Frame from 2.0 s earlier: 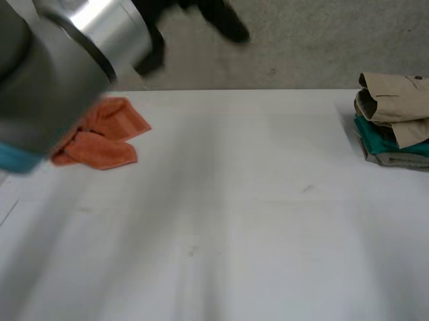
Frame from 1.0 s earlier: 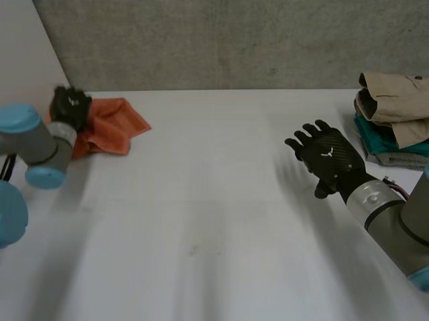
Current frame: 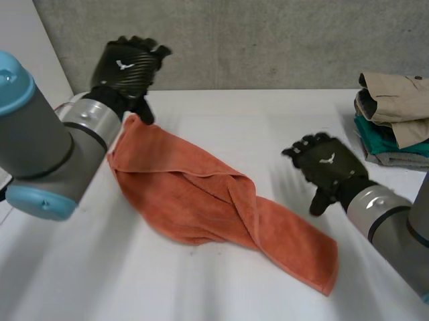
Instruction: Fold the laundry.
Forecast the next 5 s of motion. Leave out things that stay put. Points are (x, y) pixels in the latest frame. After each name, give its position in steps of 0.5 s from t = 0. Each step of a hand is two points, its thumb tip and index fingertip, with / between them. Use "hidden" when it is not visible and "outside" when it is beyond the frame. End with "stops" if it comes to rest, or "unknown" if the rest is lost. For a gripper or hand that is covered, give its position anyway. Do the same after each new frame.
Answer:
orange towel: (216, 203) (216, 203) (207, 169) (216, 142) (254, 139) (245, 117) (224, 91) (221, 136) (224, 168) (214, 160) (191, 137)
left robot hand: (149, 122)/(169, 51) (138, 166)/(156, 126) (131, 116)/(141, 91) (134, 90)/(141, 61) (151, 135)/(164, 79) (149, 120)/(161, 67) (143, 90)/(153, 48) (143, 157)/(156, 125) (128, 210)/(140, 182) (115, 183)/(121, 159) (114, 97)/(110, 76)
right robot hand: (314, 212)/(284, 152) (279, 253)/(260, 202) (287, 194)/(274, 159) (299, 134)/(288, 110) (304, 109)/(288, 84) (312, 95)/(298, 68) (321, 84)/(309, 55) (317, 156)/(302, 127) (320, 204)/(304, 160) (324, 203)/(312, 155) (321, 185)/(313, 153)

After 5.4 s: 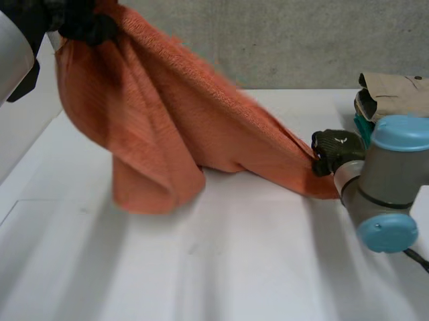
orange towel: (173, 118) (225, 143) (218, 23) (218, 126) (203, 160) (203, 173) (211, 178) (219, 184) (226, 189) (231, 190) (236, 191)
left robot hand: (114, 28)/(102, 10) (72, 124)/(76, 107) outside (109, 130)/(117, 110) (83, 197)/(97, 166) (68, 230)/(87, 202) (87, 209)/(107, 171) (105, 188)/(127, 140) (119, 171)/(144, 115) (120, 172)/(144, 112) (121, 173)/(145, 110)
right robot hand: (318, 171)/(314, 152) (398, 66)/(387, 55) outside (339, 134)/(330, 117) (336, 184)/(323, 166) (355, 199)/(335, 177) (359, 206)/(339, 175) (362, 213)/(342, 174) (351, 216)/(331, 172) (281, 201)/(263, 168) (211, 186)/(194, 165)

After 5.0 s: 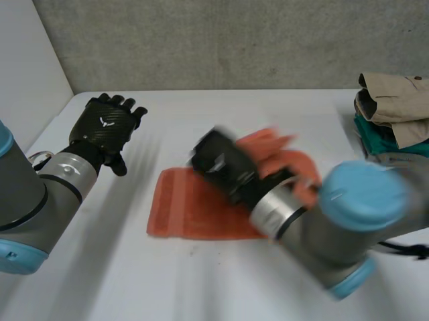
orange towel: (236, 191) (230, 198) (223, 205) (219, 209) (216, 211) (216, 211) (214, 211) (235, 150) (318, 97) (421, 82) (417, 98)
left robot hand: (121, 173)/(145, 110) (131, 175)/(156, 111) (141, 177)/(167, 111) (167, 203)/(182, 142) (202, 244)/(201, 194) (183, 187)/(196, 116) (207, 160)/(261, 79) (209, 144)/(266, 56) (210, 135)/(267, 42) (213, 137)/(269, 42) (217, 138)/(275, 41)
right robot hand: (211, 186)/(194, 165) (210, 205)/(191, 183) (208, 225)/(189, 202) (226, 228)/(207, 196) (257, 221)/(239, 173) (264, 206)/(237, 148) (236, 259)/(204, 200) (252, 169)/(230, 121) (261, 115)/(246, 74) outside outside

